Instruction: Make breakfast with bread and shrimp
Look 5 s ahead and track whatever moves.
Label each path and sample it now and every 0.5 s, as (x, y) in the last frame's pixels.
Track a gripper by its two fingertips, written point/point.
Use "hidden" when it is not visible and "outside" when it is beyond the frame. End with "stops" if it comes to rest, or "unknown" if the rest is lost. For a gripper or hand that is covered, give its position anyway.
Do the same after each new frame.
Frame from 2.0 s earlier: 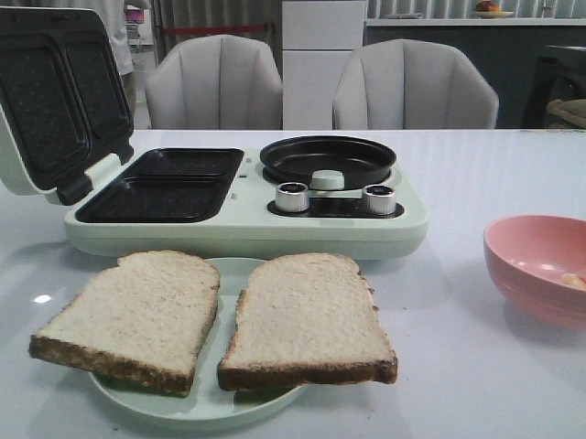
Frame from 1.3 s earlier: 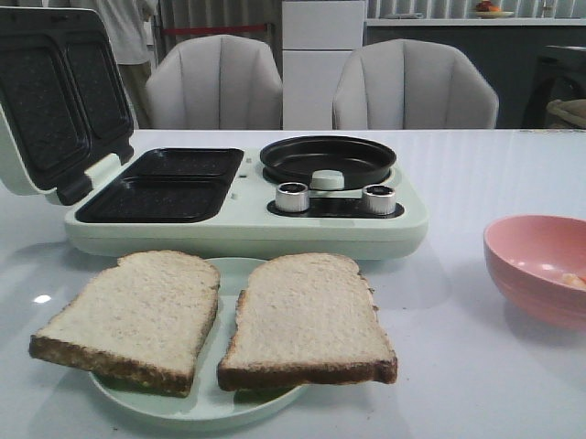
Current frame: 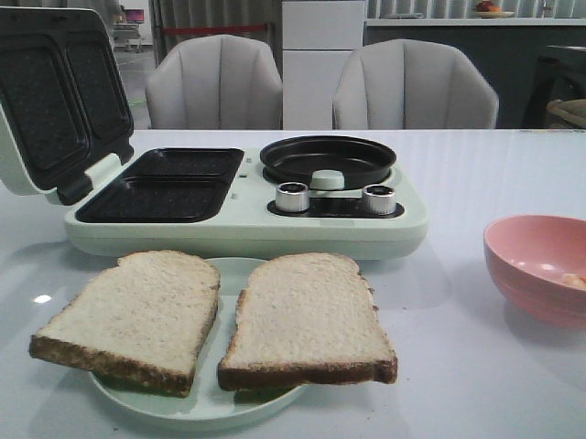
bread slice: (130, 320) (130, 320) (130, 320) (130, 320) (130, 320) (130, 320) (142, 309) (142, 276) (146, 117) (176, 58) (189, 96)
robot's left gripper: outside outside outside outside outside (74, 266)/(57, 355) (85, 281)/(77, 322) (60, 240)/(58, 263) (24, 40)/(30, 66) outside/(88, 13) (150, 51)/(156, 65)

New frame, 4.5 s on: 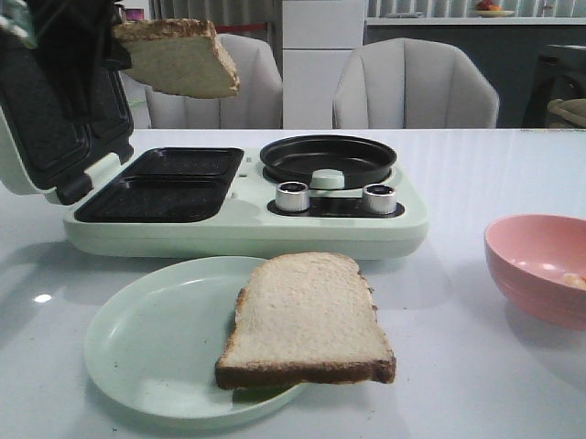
bread slice: (176, 58) (189, 96) (201, 134) (197, 145) (192, 154) stops
bread slice: (307, 321) (307, 321) (307, 321) (307, 321) (307, 321) (307, 321) (307, 321) (307, 321) (307, 321) (307, 321) (296, 327)
robot's left gripper: outside/(88, 13) (150, 51)/(156, 65) (154, 105)/(159, 118) (142, 113)/(151, 140) (107, 73)/(124, 118) outside outside outside stops
robot's right gripper: outside outside outside outside outside outside outside outside (450, 253)/(534, 298) (325, 295)/(397, 332) (318, 318)/(353, 335)

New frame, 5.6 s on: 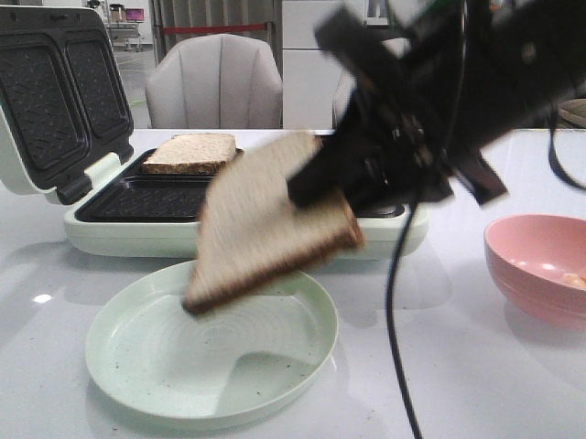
bread slice: (270, 222) (153, 108) (143, 156) (143, 183) (144, 188) stops
robot's right gripper: (294, 196)/(321, 215) (178, 88)/(203, 107) (157, 144)/(184, 161) (165, 116)/(206, 146) outside outside outside stops

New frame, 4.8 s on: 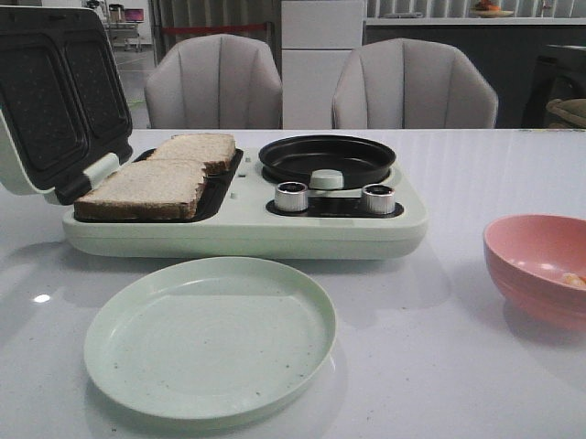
mint green sandwich maker lid: (60, 102) (60, 102) (95, 104) (120, 119) (139, 141) (157, 162) stops
robot's left gripper: outside outside outside (99, 20)/(108, 14) outside outside outside stops

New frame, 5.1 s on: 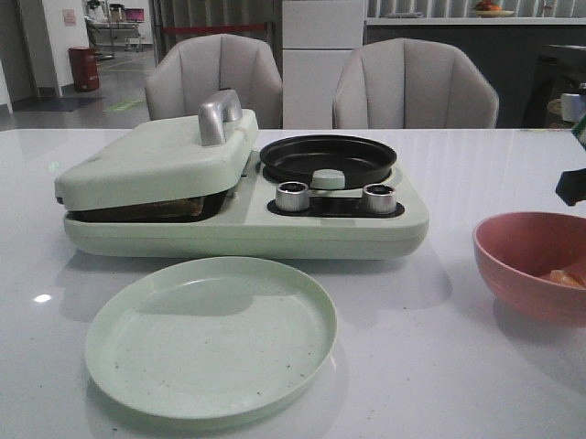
pink bowl: (539, 268) (542, 170) (544, 72) (455, 50) (363, 52) (346, 20) (341, 28) (345, 61) (416, 45) (570, 153) (559, 230)
shrimp: (565, 279) (573, 178) (582, 77) (463, 74) (366, 91) (346, 52) (334, 75) (327, 168) stops
robot's right gripper: outside outside outside (534, 2)/outside outside outside outside (348, 6)/outside outside outside outside

